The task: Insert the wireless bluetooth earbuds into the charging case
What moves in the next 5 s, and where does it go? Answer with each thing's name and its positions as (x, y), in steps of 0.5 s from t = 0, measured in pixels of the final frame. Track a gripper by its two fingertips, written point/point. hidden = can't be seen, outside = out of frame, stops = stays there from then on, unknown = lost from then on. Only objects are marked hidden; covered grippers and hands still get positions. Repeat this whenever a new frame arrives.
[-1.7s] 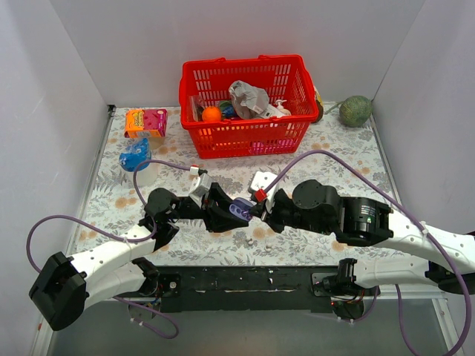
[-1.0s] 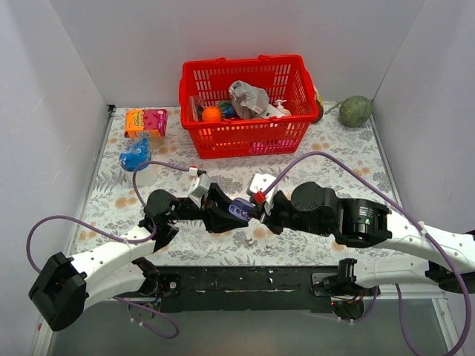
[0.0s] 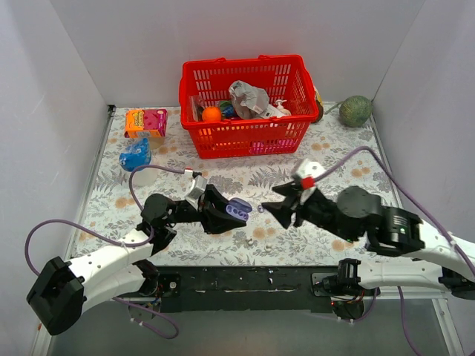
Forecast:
purple charging case: (238, 209) (228, 210) (219, 210) stops
robot's left gripper: (247, 214)/(246, 222) (234, 214)/(235, 222) (228, 213)/(229, 221) stops
robot's right gripper: (261, 202)/(272, 188) (275, 203)/(283, 199) (266, 211)/(266, 211) (267, 210)/(267, 210) (268, 208)/(268, 208) (266, 204)/(266, 204) (267, 201)/(267, 201) (269, 205)/(269, 205) (265, 213)/(265, 213) (273, 207)/(273, 207) (270, 199)/(270, 199)

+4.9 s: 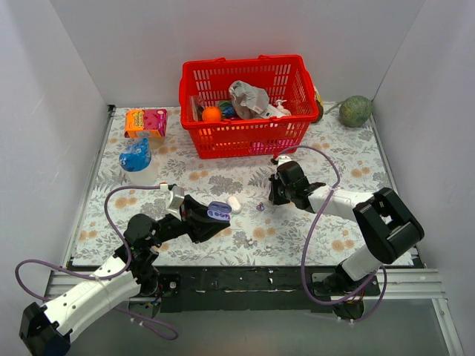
robot's right gripper: (270, 197)/(270, 197) (267, 203)/(267, 203) (265, 212)/(267, 213) (263, 214)/(266, 215) (261, 210)/(261, 210) (257, 207)/(257, 207) (265, 201)/(269, 201) (269, 193)/(269, 193) (262, 192)/(262, 192) (260, 197)/(260, 197) (264, 204)/(264, 204)

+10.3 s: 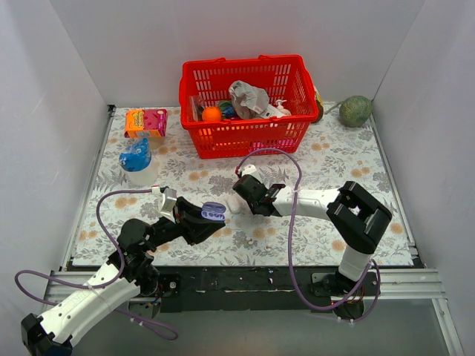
purple charging case: (213, 211) (214, 211) (214, 211) (214, 211) (214, 211) (214, 211) (210, 209) (216, 207) (227, 208) (233, 206) (239, 209)
robot's left gripper: (222, 215)/(225, 222) (223, 215)/(225, 222) (223, 214)/(225, 221) (224, 214)/(226, 221) (224, 214)/(226, 221) (223, 214)/(225, 221) (220, 212)/(222, 219) (224, 210)/(227, 216) (236, 211)/(237, 218) (241, 211)/(242, 218) (247, 215)/(248, 222)
robot's right gripper: (257, 205)/(263, 202) (261, 204)/(267, 202) (265, 205)/(272, 202) (272, 205)/(277, 204) (274, 205)/(274, 205) (265, 210)/(265, 210) (253, 208)/(253, 208) (246, 213)/(246, 213) (251, 219)/(251, 219) (246, 214)/(246, 214) (242, 212)/(242, 212)

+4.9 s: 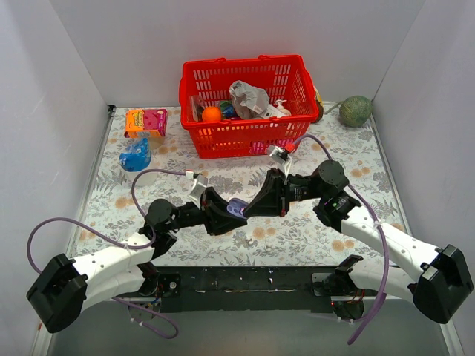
purple charging case: (238, 208) (241, 212) (243, 213) (243, 213) (242, 212) (242, 211) (243, 211) (246, 203) stops
purple earbud: (242, 211) (240, 211) (239, 211) (239, 211) (238, 210) (239, 209) (240, 208) (244, 201) stops
robot's left gripper: (247, 214)/(247, 221) (250, 218)/(250, 225) (251, 221)/(251, 228) (251, 220)/(251, 227) (251, 219)/(251, 226) (251, 218)/(251, 225) (250, 217)/(251, 224) (254, 210)/(255, 215) stops
robot's right gripper: (243, 212)/(243, 212) (240, 211)/(240, 211) (238, 210)/(238, 210) (238, 210)/(238, 209) (240, 209)/(240, 206) (242, 210)/(243, 206) (247, 197)/(248, 191) (246, 201)/(254, 190) (248, 201)/(253, 194) stops

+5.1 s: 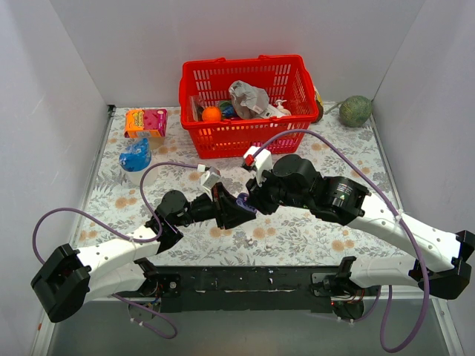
purple charging case: (246, 202) (246, 203) (244, 205) (240, 212) (236, 216) (235, 217) (235, 217) (236, 218) (236, 219) (236, 218) (236, 214)
purple earbud: (244, 200) (244, 201) (243, 203) (239, 208) (232, 215) stops
robot's left gripper: (254, 210)/(256, 215) (254, 209)/(255, 215) (251, 212)/(252, 218) (247, 218)/(248, 225) (246, 220)/(246, 228) stops
robot's right gripper: (246, 201)/(250, 196) (247, 199)/(247, 199) (247, 200)/(247, 200) (240, 208)/(240, 208) (234, 216)/(234, 216) (232, 216)/(232, 216) (233, 216)/(233, 216) (232, 216)/(232, 216) (231, 218)/(231, 218) (229, 219)/(232, 212) (232, 208)/(235, 202)

